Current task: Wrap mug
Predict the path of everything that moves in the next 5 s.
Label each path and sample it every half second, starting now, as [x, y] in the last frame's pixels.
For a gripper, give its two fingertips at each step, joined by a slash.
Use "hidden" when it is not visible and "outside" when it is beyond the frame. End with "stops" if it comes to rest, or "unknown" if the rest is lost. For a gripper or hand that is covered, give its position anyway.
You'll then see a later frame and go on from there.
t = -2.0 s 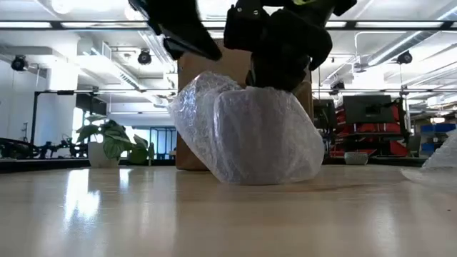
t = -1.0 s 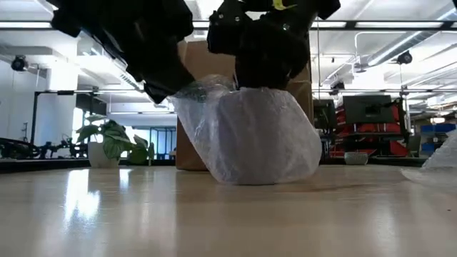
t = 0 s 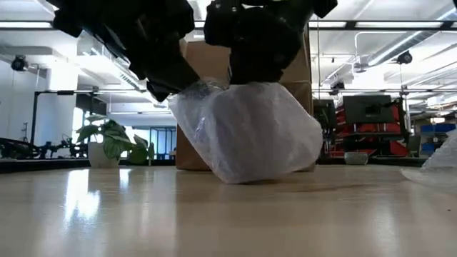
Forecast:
bubble-wrapped mug: [251, 131] [256, 133] [260, 134] [263, 135] [264, 134] [266, 134] [266, 134] [268, 135] [270, 136] [272, 135] [275, 135]
right gripper: [251, 119]/[245, 116] [256, 121]/[249, 118] [260, 123]/[253, 120] [266, 121]/[259, 119] [272, 117]/[265, 114] [276, 107]/[268, 105] [270, 100]/[263, 97] [266, 113]/[259, 110] [274, 131]/[266, 126] [281, 137]/[270, 130] [288, 144]/[273, 134]

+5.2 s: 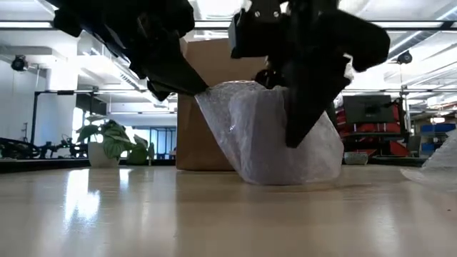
bubble-wrapped mug: [276, 135] [265, 97] [255, 60] [247, 30] hidden hidden hidden hidden hidden hidden hidden
left gripper: [210, 91]/[204, 94] [208, 79]/[201, 81] [205, 67]/[199, 69] [202, 59]/[197, 61] [200, 64]/[195, 66] [200, 64]/[194, 66] [199, 56]/[193, 58] [184, 51]/[179, 53] [186, 51]/[180, 54] [178, 55]/[173, 58] [173, 55]/[168, 58]
right gripper: [291, 147]/[275, 136] [273, 109]/[261, 100] [256, 71]/[247, 65] [246, 50]/[240, 48] [251, 98]/[246, 95] [256, 93]/[245, 90] [264, 10]/[259, 9] outside [433, 53]/[426, 49] [446, 109]/[443, 106] [442, 139]/[441, 136]

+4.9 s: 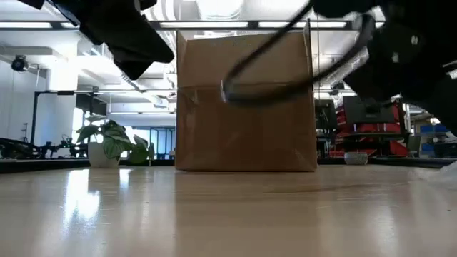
bubble wrap sheet: [446, 176] [402, 126] [307, 117] [263, 149] [243, 153] [246, 155] [236, 149] [215, 141] [205, 136] stops
left gripper: [173, 58]/[167, 61] [179, 43]/[173, 45] [194, 68]/[187, 70] [122, 153]/[121, 150] [98, 122]/[101, 119] [100, 149]/[104, 146] [59, 182]/[67, 180] [42, 177]/[51, 175] [46, 173]/[55, 170] [48, 172]/[56, 169] [49, 170]/[57, 167]
right gripper: [456, 153]/[456, 151] [382, 77]/[376, 74] [310, 10]/[304, 10] [316, 52]/[310, 49] [318, 61]/[313, 58] [306, 54]/[301, 51] [343, 89]/[337, 86] [349, 142]/[342, 139] [337, 163]/[330, 160] [341, 165]/[334, 162] [346, 168]/[339, 164]

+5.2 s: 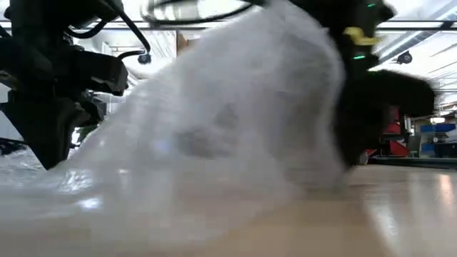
bubble wrap sheet: [204, 132] [226, 153] [239, 165] [237, 167] [230, 173] [226, 178] [228, 175] [228, 175] [229, 176] [232, 178] [233, 183]
left gripper: [49, 170]/[57, 166] [43, 171]/[50, 169] [76, 148]/[83, 145] [122, 124]/[128, 121] [97, 154]/[104, 152] [80, 169]/[87, 167] [97, 131]/[102, 127] [123, 124]/[128, 121] [122, 142]/[129, 138] [82, 188]/[90, 184] [63, 183]/[72, 180]
right gripper: [348, 168]/[341, 165] [397, 115]/[391, 112] [430, 101]/[425, 97] [439, 134]/[432, 131] [449, 153]/[441, 149] [443, 151]/[436, 148] [401, 100]/[396, 97] [448, 150]/[440, 146] [449, 157]/[435, 151] [421, 118]/[416, 115] [413, 89]/[403, 87]

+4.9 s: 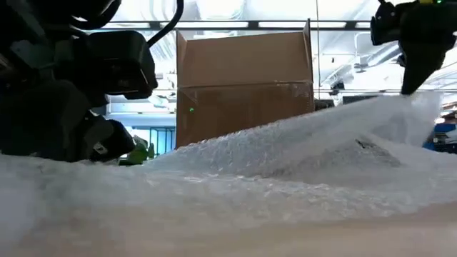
bubble wrap sheet: [234, 180] [228, 196] [225, 189] [222, 186] [219, 182] [218, 183] [218, 188] stops
yellow patterned mug: hidden hidden hidden hidden hidden hidden hidden [194, 85] [245, 128] [251, 129] [251, 129]
left gripper: [56, 194]/[66, 191] [90, 140]/[96, 136] [95, 179]/[104, 176] [58, 158]/[64, 154] [22, 137]/[24, 131] [0, 125]/[0, 118] outside [218, 109]/[228, 106] [235, 96]/[243, 93] [192, 89]/[197, 86] [117, 102]/[122, 99]
right gripper: [408, 95]/[403, 93] [431, 65]/[406, 63] [456, 167]/[456, 163] [429, 163]/[427, 159] [401, 158]/[396, 154] [379, 152]/[373, 148] [372, 147]/[366, 143] [372, 127]/[366, 124] [393, 105]/[388, 102] outside outside

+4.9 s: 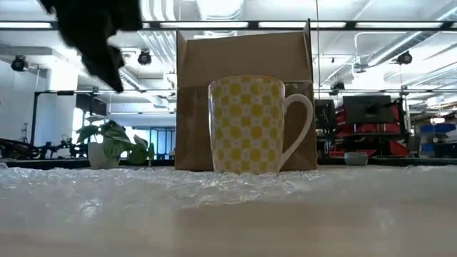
bubble wrap sheet: [220, 188] [228, 180] [246, 148] [247, 144] [249, 145] [252, 145] [253, 143] [252, 137] stops
left gripper: [119, 92]/[123, 89] [117, 129]/[122, 126] [141, 107]/[145, 103] [181, 55]/[184, 52] [198, 71]/[198, 70] [215, 87]/[211, 88] [226, 95]/[219, 98] [229, 81]/[221, 85] [228, 70]/[221, 73] [218, 84]/[211, 86] [211, 92]/[205, 95]
right gripper: outside outside outside [275, 78]/[268, 74] [273, 83]/[266, 80] [271, 89]/[264, 86] [267, 89]/[260, 86] [265, 91]/[258, 88] [268, 104]/[261, 101] stops

